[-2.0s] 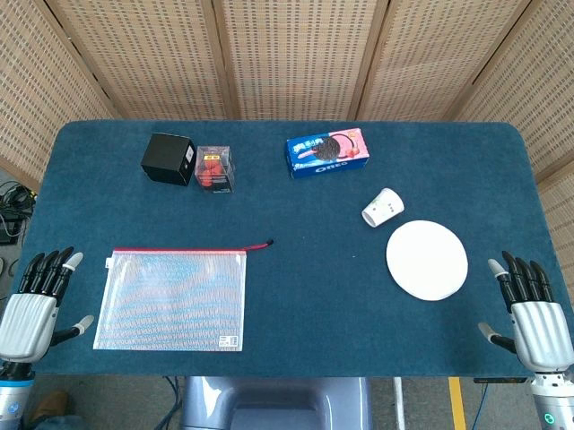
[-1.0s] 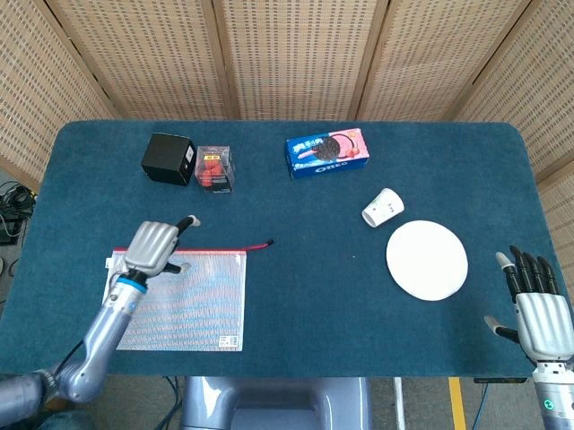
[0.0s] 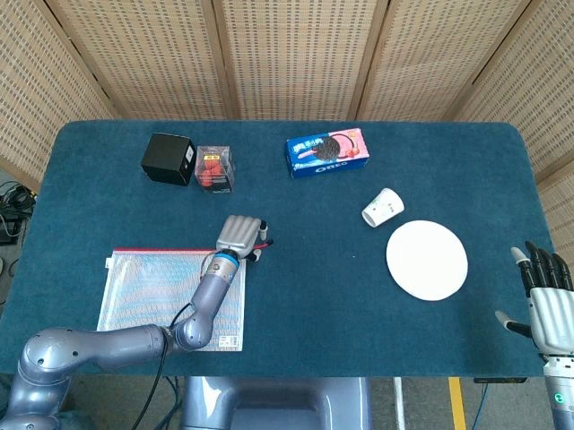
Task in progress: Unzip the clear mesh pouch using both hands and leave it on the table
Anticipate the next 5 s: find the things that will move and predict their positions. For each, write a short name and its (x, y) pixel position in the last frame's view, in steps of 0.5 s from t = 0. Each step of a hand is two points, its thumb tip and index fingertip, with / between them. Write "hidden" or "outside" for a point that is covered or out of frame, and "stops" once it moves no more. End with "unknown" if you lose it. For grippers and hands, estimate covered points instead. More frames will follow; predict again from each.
clear mesh pouch with red zipper: (173, 299) (173, 299) (173, 299) (173, 299) (173, 299) (175, 298) (186, 296) (203, 290) (219, 288) (225, 286) (229, 286)
left robot hand: (259, 252)/(264, 238) (263, 248)/(266, 238) (265, 247)/(267, 239) (265, 247)/(267, 241) (265, 247)/(266, 242) (267, 246)/(269, 240) (271, 239)/(274, 236) (281, 238)/(284, 236) (291, 236)/(295, 234) (294, 233)/(298, 230) (299, 235)/(303, 232)
right robot hand: (497, 312)/(512, 248) (498, 313)/(514, 249) (499, 313)/(515, 249) (499, 312)/(516, 248) (500, 312)/(518, 247) (499, 312)/(516, 248) (491, 313)/(507, 249) (435, 298)/(436, 236) (355, 279)/(352, 236) (320, 278)/(320, 241) (299, 272)/(304, 240)

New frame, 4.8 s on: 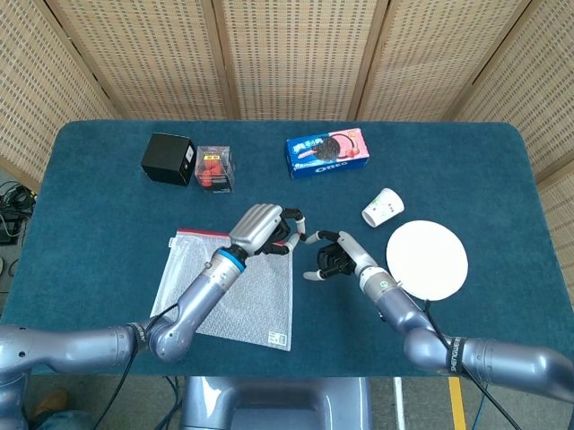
clear mesh pouch with red zipper: (228, 286) (231, 286) (232, 285) (234, 285) (235, 285) (236, 285) (238, 283) (237, 283) (239, 282) (244, 283) (252, 287)
left robot hand: (298, 235)/(302, 232) (300, 235)/(304, 232) (301, 234)/(306, 232) (303, 234)/(307, 231) (304, 234)/(309, 232) (304, 234)/(308, 231) (303, 234)/(307, 231) (300, 232)/(304, 229) (291, 229)/(294, 226) (282, 225)/(286, 222) (275, 222)/(279, 218)
right robot hand: (304, 275)/(306, 242) (291, 267)/(301, 237) (288, 262)/(298, 238) (287, 259)/(296, 240) (293, 259)/(295, 244) (295, 259)/(295, 245) (297, 257)/(297, 245) (295, 256)/(296, 245) (294, 249)/(296, 236) (295, 243)/(297, 230) (298, 237)/(299, 224)

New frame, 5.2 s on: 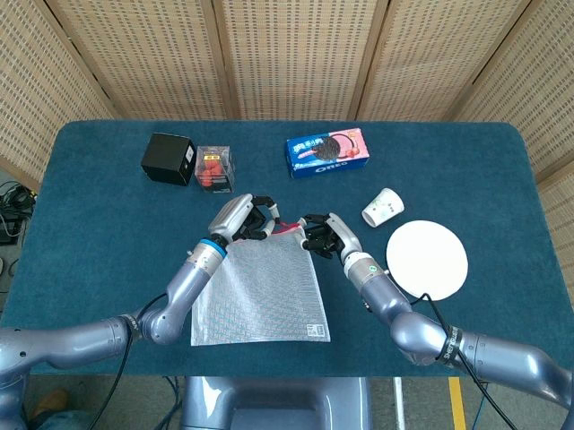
clear mesh pouch with red zipper: (256, 288) (268, 288) (276, 283) (281, 275) (285, 265) (291, 254) (307, 237) (317, 230) (319, 231) (291, 262) (288, 268)
left robot hand: (273, 221)/(277, 218) (270, 221)/(275, 218) (267, 221)/(272, 217) (258, 217)/(263, 213) (246, 213)/(251, 209) (235, 208)/(239, 203) (222, 205)/(225, 200) (217, 202)/(221, 198) (218, 205)/(221, 197) (226, 224)/(225, 182) (191, 220)/(187, 161)
right robot hand: (299, 234)/(300, 221) (302, 226)/(303, 215) (304, 220)/(306, 208) (308, 213)/(312, 201) (315, 205)/(319, 192) (326, 193)/(331, 182) (350, 178)/(357, 165) (366, 169)/(374, 158) (373, 169)/(382, 155) (360, 193)/(391, 142) (387, 221)/(407, 156)

